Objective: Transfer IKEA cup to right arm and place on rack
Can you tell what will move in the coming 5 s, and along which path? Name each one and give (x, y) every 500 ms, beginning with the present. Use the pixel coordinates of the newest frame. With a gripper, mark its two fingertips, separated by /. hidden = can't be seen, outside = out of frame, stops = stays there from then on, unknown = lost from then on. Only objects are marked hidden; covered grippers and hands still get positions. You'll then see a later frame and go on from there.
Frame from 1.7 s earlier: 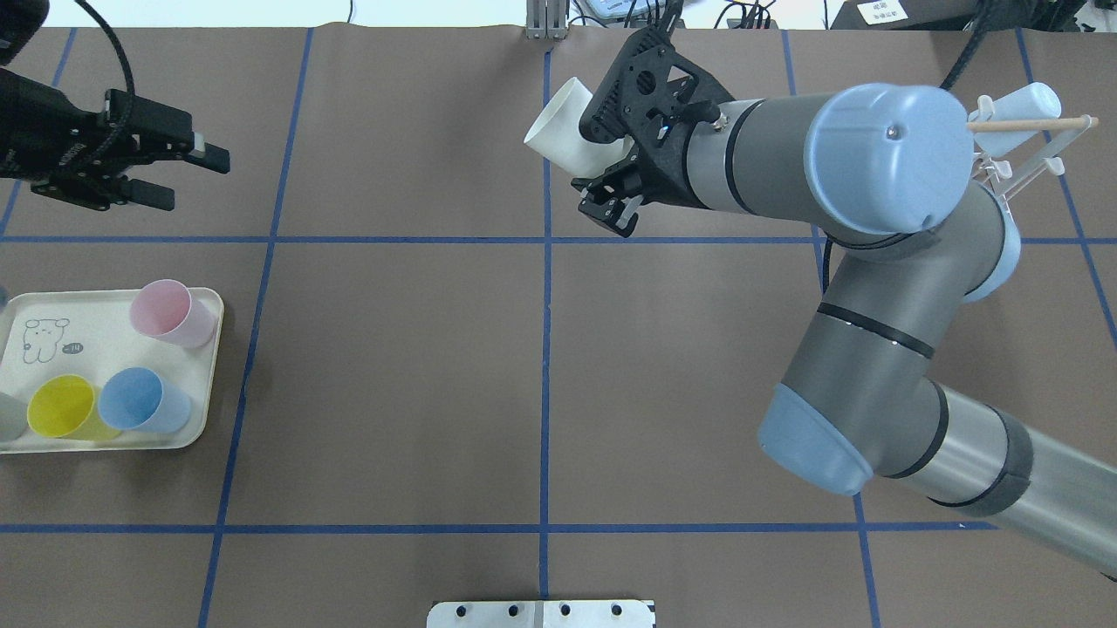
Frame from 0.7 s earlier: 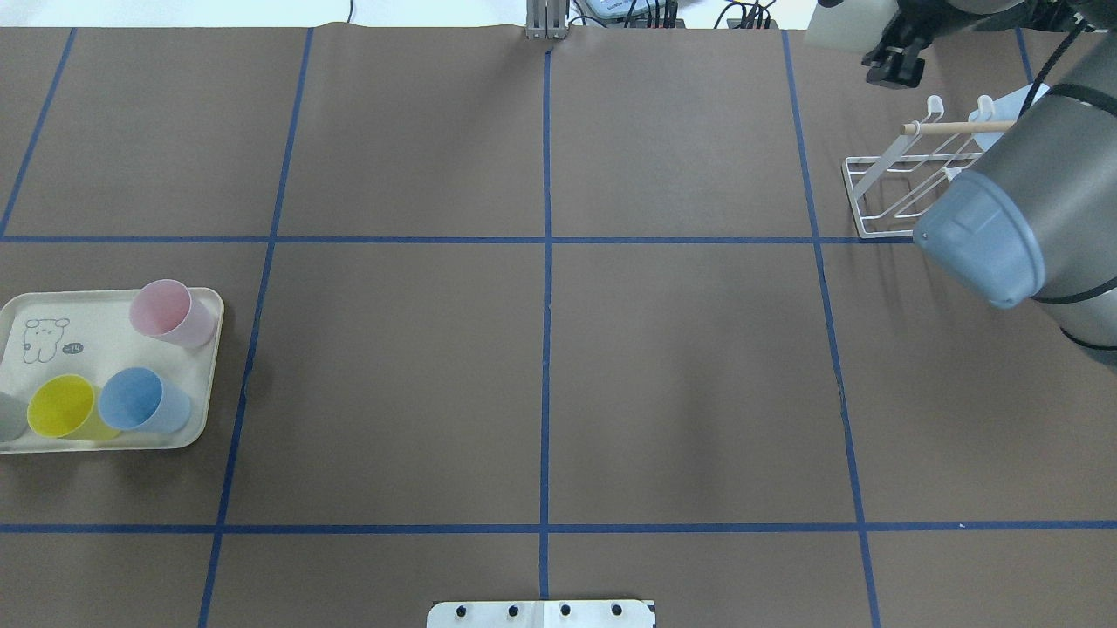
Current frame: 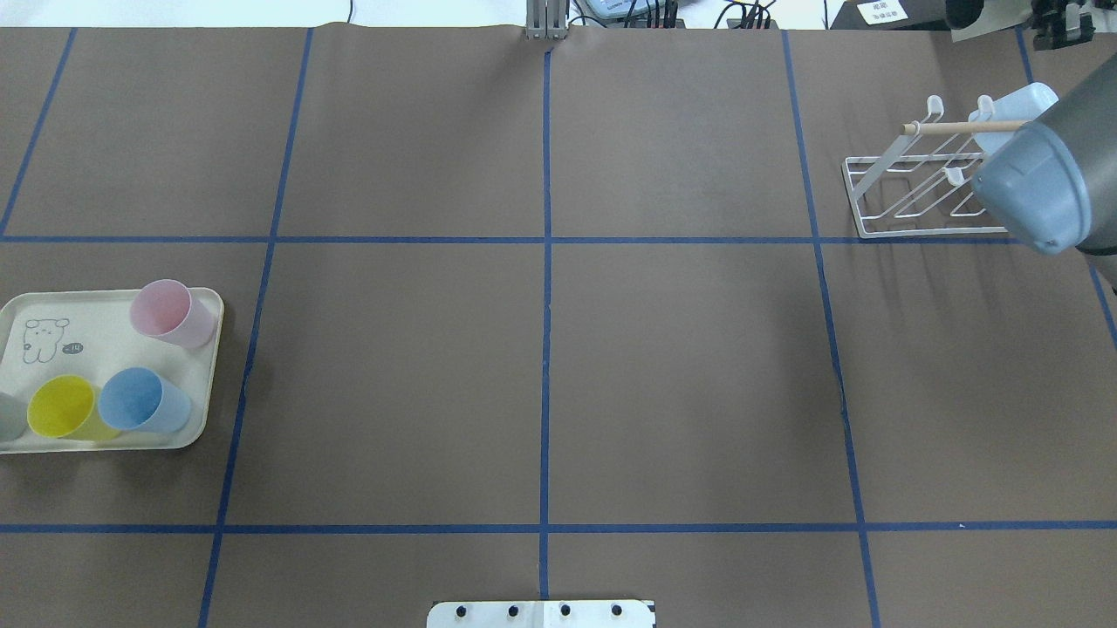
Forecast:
white cup: (991, 10) (1028, 23) (1033, 41) (1023, 59) (1011, 75) (999, 88) (988, 103) (972, 118) (962, 121) stops
robot's right gripper: (1055, 15)/outside (1061, 25)/outside (1069, 46)/outside (1064, 63)/(1039, 20) (1052, 80)/(1028, 38) (1039, 91)/(1013, 51) (1032, 95)/(1006, 55) (1026, 100)/(998, 58) (1024, 100)/(989, 45) (1001, 67)/(973, 4) (950, 72)/outside

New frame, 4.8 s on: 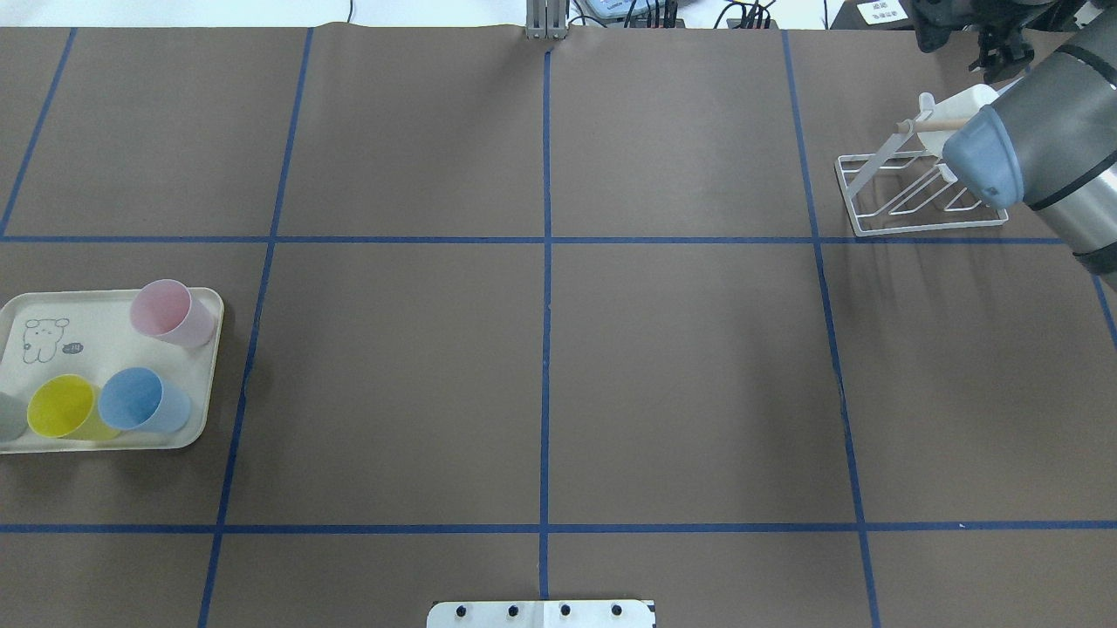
pink cup: (173, 312) (173, 312) (173, 312) (173, 312) (173, 312) (173, 312) (175, 312) (165, 300) (141, 262) (197, 202) (266, 147)
robot's left gripper: outside outside (23, 262)/(87, 266) (77, 292)/(139, 297) (111, 313)/(151, 317) (121, 317)/(152, 320) (141, 313)/(154, 314) (144, 309)/(146, 310) (105, 264)/(107, 264) (149, 212)/(151, 212) (225, 160)/(226, 159)
robot's right gripper: (978, 64)/outside (919, 80)/(939, 1) (838, 105)/(885, 38) (779, 156)/(827, 98) (775, 163)/(823, 106) (774, 166)/(822, 109) (774, 168)/(821, 112) (773, 169)/(821, 112) (754, 180)/(799, 122) (708, 200)/(745, 141) (643, 224)/(680, 162)

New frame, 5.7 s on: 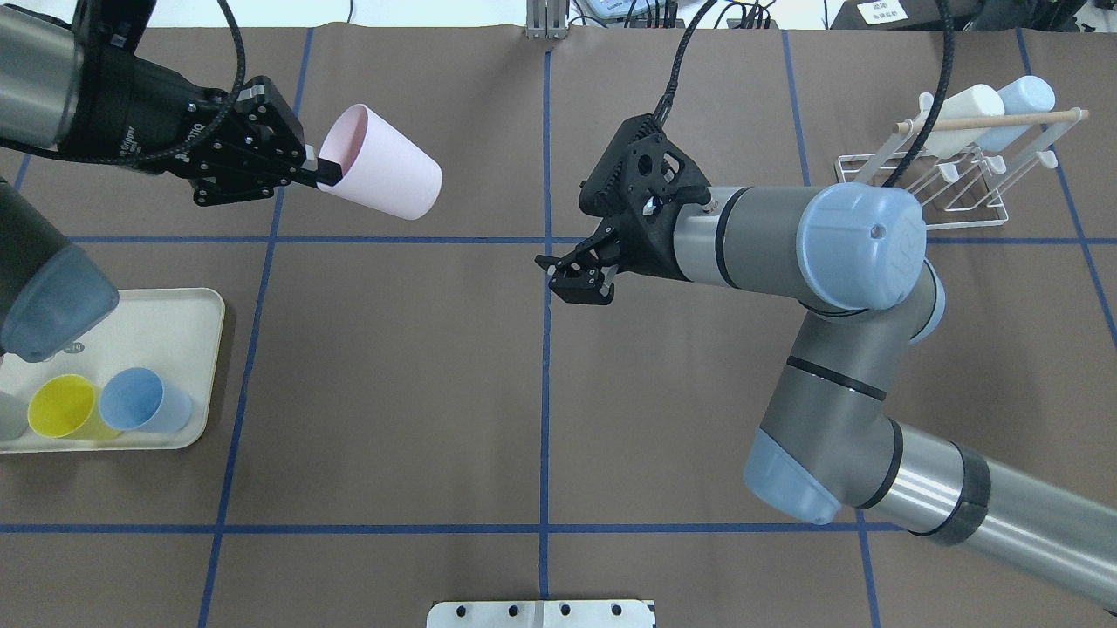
pink cup: (380, 164) (437, 190) (453, 199) (465, 200) (469, 199) (472, 198) (474, 198) (487, 187) (533, 152) (617, 96) (729, 44)
robot's left gripper: (335, 179)/(336, 177) (395, 205)/(396, 203) (413, 215)/(415, 214) (425, 214)/(427, 212) (429, 212)/(430, 211) (432, 211)/(433, 209) (436, 210)/(445, 200) (387, 214)/(434, 168) (258, 185)/(307, 140) (76, 179)/(127, 156) outside
robot's right gripper: (546, 259)/(586, 192) (508, 280)/(549, 208) (491, 275)/(533, 201) (480, 273)/(522, 197) (474, 268)/(515, 190) (476, 253)/(508, 190) (474, 249)/(503, 192) (481, 246)/(510, 190) (524, 214)/(553, 162) (619, 153)/(653, 103) (742, 91)/(770, 33)

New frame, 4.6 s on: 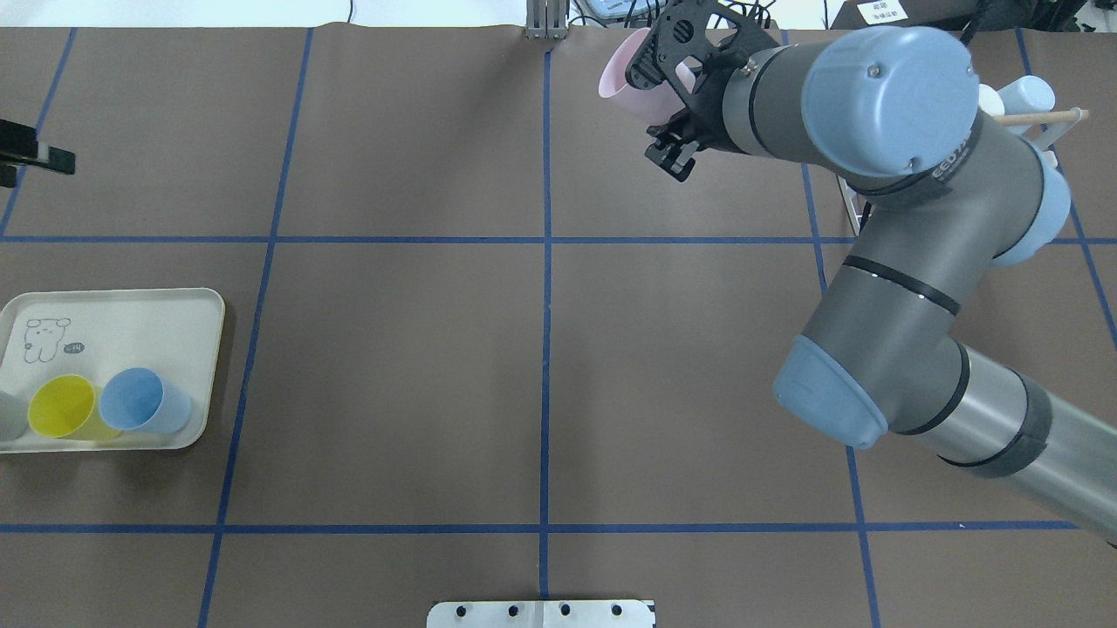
pink cup: (648, 77) (760, 32) (879, 8) (936, 16) (959, 34) (950, 60) (937, 83) (927, 100) (916, 113) (909, 120) (909, 120)
robot's left gripper: (28, 181)/(81, 166) outside outside stops
robot's right gripper: (650, 136)/(685, 85) (780, 74)/(805, 13) (917, 23)/outside (992, 11)/outside (1024, 24)/outside (1013, 47)/(990, 2) (1002, 64)/(978, 21) (995, 77)/(971, 35) (983, 88)/(958, 47) (977, 94)/(952, 54) (977, 99)/(945, 48)

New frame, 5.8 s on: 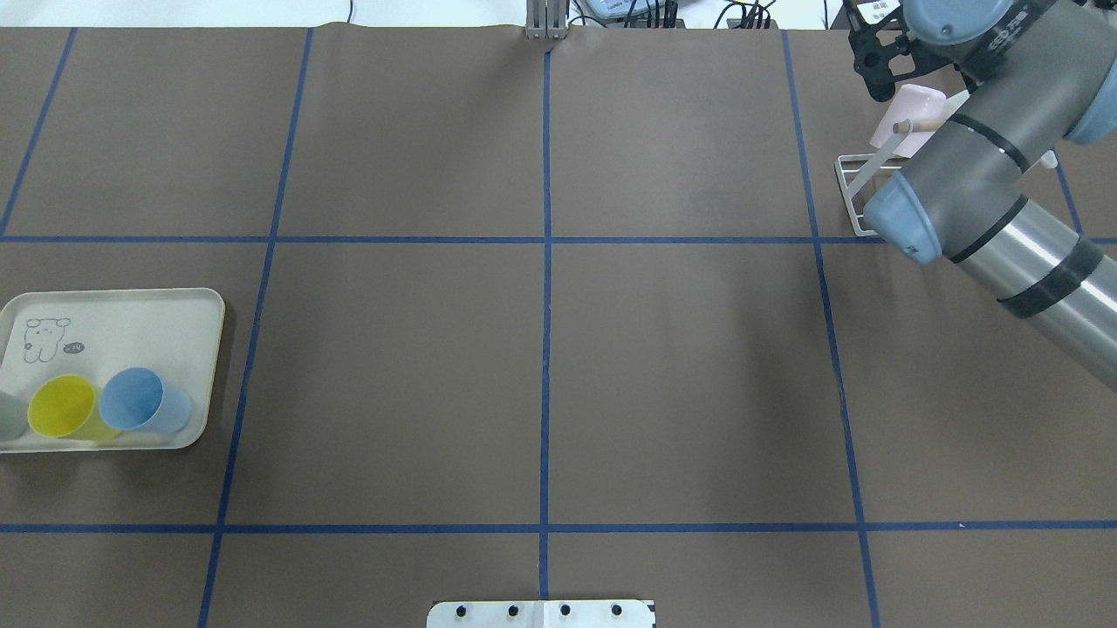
grey cup: (3, 415) (3, 415) (3, 415) (3, 415) (3, 415) (3, 415) (3, 415) (3, 415) (8, 370) (29, 299) (84, 224)
robot's left gripper: outside outside outside outside outside outside outside outside outside outside (50, 223)/(51, 223)
robot's right gripper: (972, 70)/(949, 9) (928, 64)/outside (829, 64)/outside (748, 138)/(803, 84) (727, 167)/(782, 116) (728, 171)/(782, 120) (724, 173)/(778, 121) (723, 172)/(778, 121) (722, 171)/(776, 119) (695, 179)/(749, 126) (624, 205)/(675, 152)

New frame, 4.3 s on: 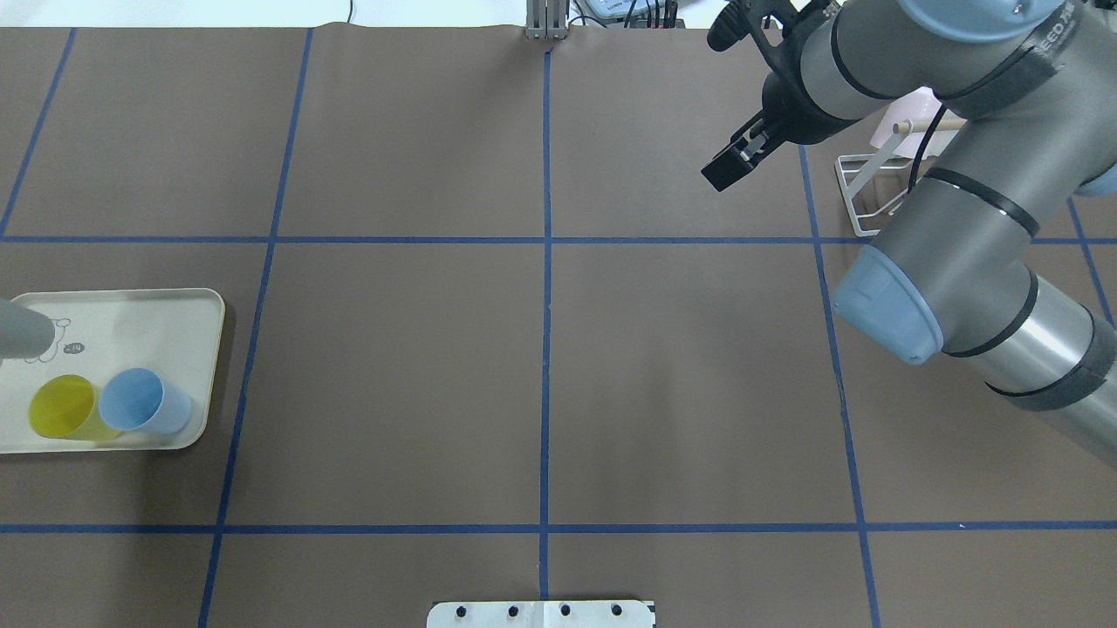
grey cup: (12, 328) (64, 242) (159, 153) (269, 162) (379, 175) (419, 180) (422, 180) (428, 181) stops
robot's left gripper: outside (24, 243)/(26, 243) (106, 173)/(107, 172) (225, 167)/(226, 166) (355, 189)/(356, 188) (378, 195)/(379, 194) (378, 195)/(380, 194) (384, 197)/(385, 195) (391, 194)/(392, 193) (391, 194)/(392, 192) (381, 201)/(401, 178)
robot's right gripper: (711, 175)/(765, 122) (644, 194)/(696, 142) (579, 232)/(626, 174) (507, 249)/(555, 188) (462, 253)/(512, 189) (449, 254)/(498, 186) (441, 245)/(487, 171) (440, 241)/(484, 165) (433, 243)/(476, 165) (430, 234)/(465, 171) (432, 229)/(464, 172)

